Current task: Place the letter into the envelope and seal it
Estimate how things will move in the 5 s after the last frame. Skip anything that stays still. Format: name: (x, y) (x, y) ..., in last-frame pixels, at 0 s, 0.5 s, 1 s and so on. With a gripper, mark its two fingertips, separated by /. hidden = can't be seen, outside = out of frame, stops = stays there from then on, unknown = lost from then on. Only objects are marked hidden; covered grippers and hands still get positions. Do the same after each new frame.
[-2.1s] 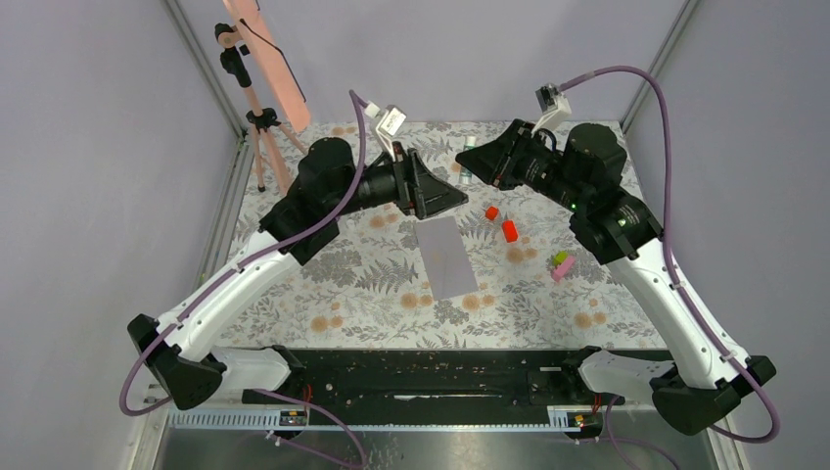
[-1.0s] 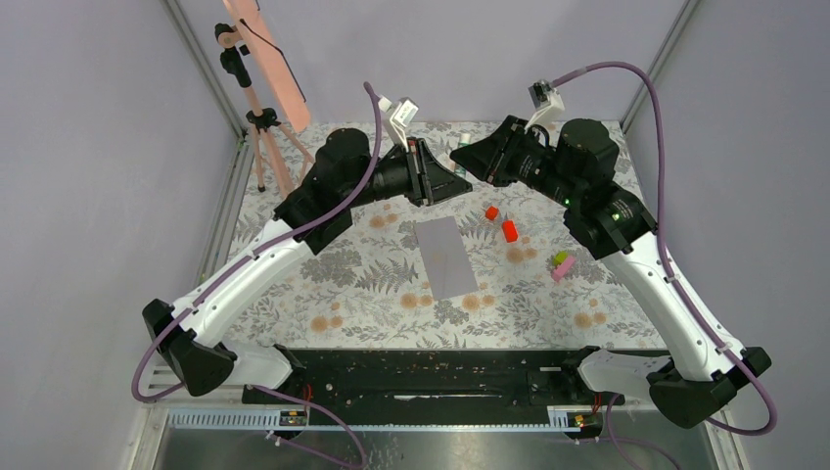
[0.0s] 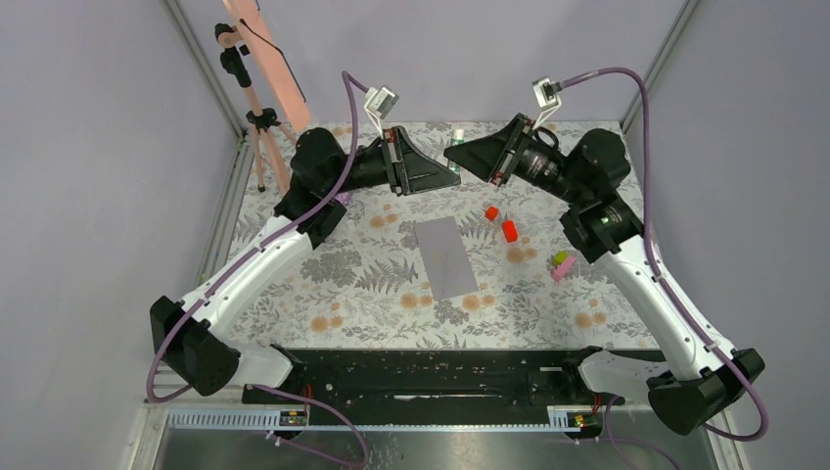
white and green glue stick: (455, 152) (457, 165) (493, 193) (493, 204) stops
robot's left gripper: (458, 174)/(459, 174) (446, 165)/(439, 166) (382, 205)/(403, 200) (358, 234)/(380, 232) (339, 223)/(362, 220) (345, 227)/(361, 224) (355, 231)/(363, 229) (350, 230)/(363, 228) (356, 226)/(363, 225) (385, 249)/(391, 249) (384, 273)/(408, 275)
robot's right gripper: (446, 150)/(448, 148) (443, 157)/(442, 156) (486, 193)/(490, 193) (486, 199)/(490, 200) stops

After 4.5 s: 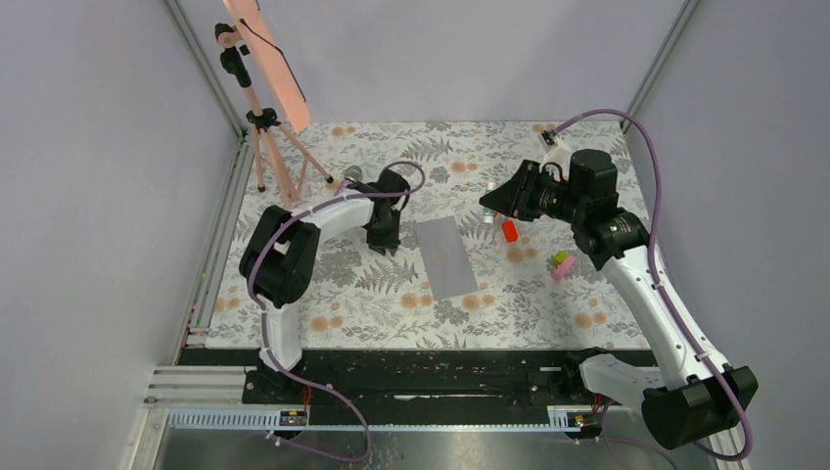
robot's left gripper: (387, 254)/(393, 254) (384, 271)/(408, 273) (391, 261)/(409, 264) (388, 281)/(416, 283) (391, 294)/(411, 295) (400, 290)/(415, 288) (398, 295)/(418, 294) (386, 288)/(407, 291) (399, 280)/(411, 283) (403, 268)/(408, 269) (397, 255)/(403, 254)

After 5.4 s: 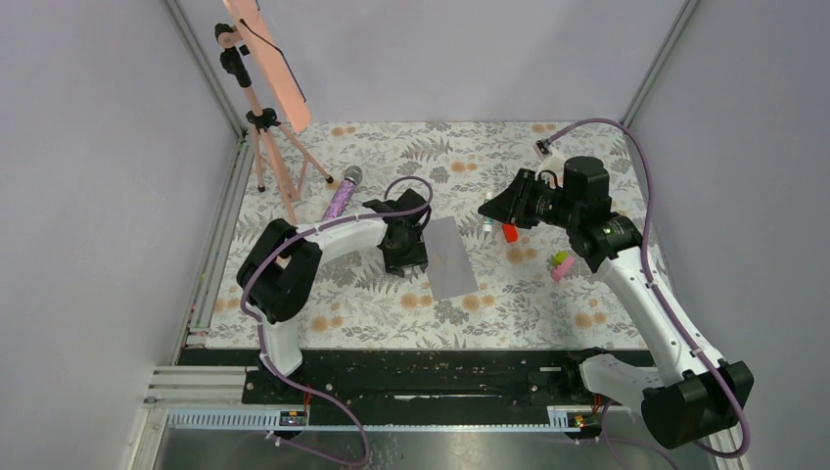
robot's left gripper: (404, 274)/(422, 270) (400, 272)/(416, 270) (396, 264)/(406, 264) (399, 267)/(404, 267) (376, 248)/(377, 248) (373, 238)/(373, 238) (369, 250)/(372, 251) (373, 256)/(378, 258) (380, 252)/(394, 255) (373, 261)/(390, 256) (371, 257)/(387, 249)

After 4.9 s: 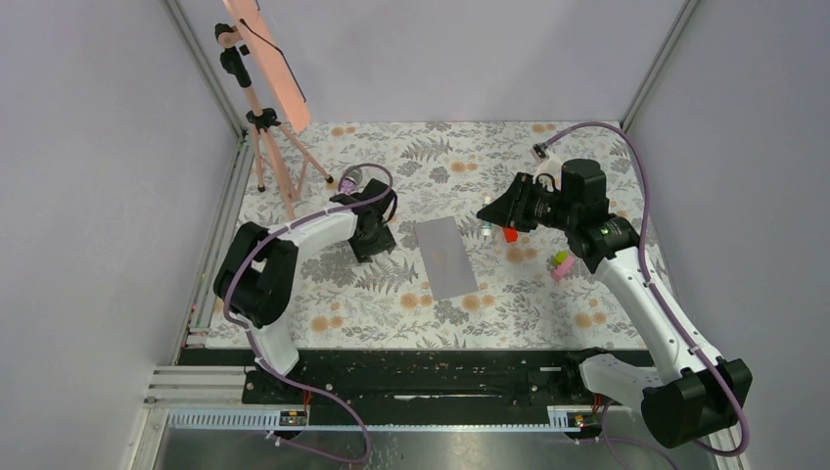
white and green glue stick: (486, 217) (486, 217) (486, 217) (486, 217) (486, 217) (476, 238) (456, 255) (442, 237) (437, 224) stops
robot's left gripper: (371, 259)/(387, 251) (371, 256)/(385, 249) (374, 258)/(382, 254) (373, 256)/(382, 251) (375, 254)/(380, 251) (400, 241)/(406, 238) (430, 197)/(434, 195) (438, 196)/(441, 195) stops
robot's right gripper: (479, 214)/(483, 214) (479, 214)/(483, 214) (479, 214)/(483, 214) (479, 214)/(483, 215) (479, 214)/(483, 215) (466, 234)/(468, 234) (446, 257)/(447, 255) (433, 234)/(435, 234) (429, 221)/(431, 222) stops

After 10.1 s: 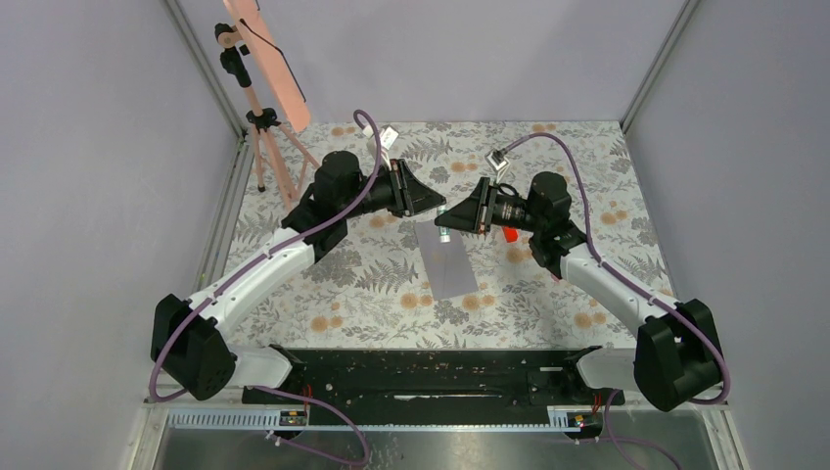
white and green glue stick: (444, 223) (441, 224) (446, 205) (456, 181) (458, 205) (451, 230) (449, 230) (447, 228) (445, 225) stops
robot's left gripper: (443, 201)/(447, 202) (441, 204)/(445, 206) (447, 214)/(450, 216) (453, 254)/(455, 256) (438, 218)/(441, 217) (440, 198)/(442, 197) (440, 199)/(442, 198) (440, 199)/(442, 198) (439, 200)/(441, 199) (439, 202)/(441, 202) (441, 205)/(443, 206)
robot's right gripper: (437, 217)/(438, 218) (434, 220)/(435, 221) (438, 201)/(439, 202) (450, 173)/(451, 174) (451, 202)/(453, 202) (441, 233)/(442, 231) (440, 231)/(441, 229) (439, 229)/(440, 227) (436, 224)/(437, 223) stops

